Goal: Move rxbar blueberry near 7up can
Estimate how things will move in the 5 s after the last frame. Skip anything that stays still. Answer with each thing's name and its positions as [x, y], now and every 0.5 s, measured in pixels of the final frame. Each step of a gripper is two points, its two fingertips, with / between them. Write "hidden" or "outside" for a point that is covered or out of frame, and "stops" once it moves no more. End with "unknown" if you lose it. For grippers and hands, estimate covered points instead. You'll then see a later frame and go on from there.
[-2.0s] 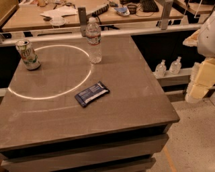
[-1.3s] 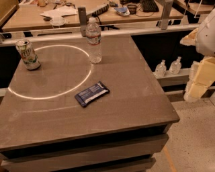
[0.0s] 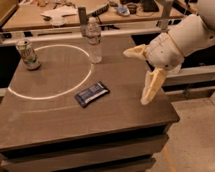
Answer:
dark blue rxbar wrapper: [92, 94] [92, 94] [92, 94] [92, 94] [92, 94] [92, 94] [92, 94] [92, 94] [91, 95] [88, 93] [83, 87]
robot gripper: [125, 53]/[144, 102] [123, 53]/[142, 103] [111, 53]/[134, 99] [96, 56]/[122, 98] [87, 65]/[113, 102] [83, 71]/[109, 104] [84, 71]/[110, 103] [87, 79]/[100, 98] [88, 84]/[97, 96] [86, 84]/[93, 92] [82, 80]/[84, 83]

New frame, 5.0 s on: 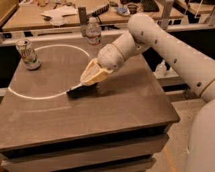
dark blue rxbar wrapper: [83, 87] [80, 95] [80, 96] [80, 96] [80, 96] [80, 96] [80, 96] [80, 96] [80, 96] [79, 95] [79, 93]
robot gripper: [82, 80]/[84, 83] [70, 73]/[72, 75] [59, 65]/[60, 68] [71, 72]/[73, 74] [78, 72]/[82, 89] [81, 69]/[89, 104] [85, 68]/[93, 111] [84, 74]/[91, 110] [82, 82]/[85, 104] [80, 83]/[83, 99] [80, 83]/[83, 96]

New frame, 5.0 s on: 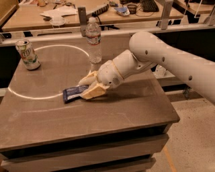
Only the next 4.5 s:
dark blue rxbar wrapper: [79, 93] [71, 81] [65, 70] [57, 65] [51, 64] [48, 64] [44, 64] [50, 73] stops
robot gripper: [80, 83]/[83, 96] [74, 72]/[74, 85] [69, 61]/[67, 75] [61, 56]/[57, 70] [55, 55]/[51, 68] [52, 55]/[48, 69] [48, 56]/[44, 69] [53, 51]/[44, 76] [65, 47]/[53, 81] [74, 45]/[59, 84]

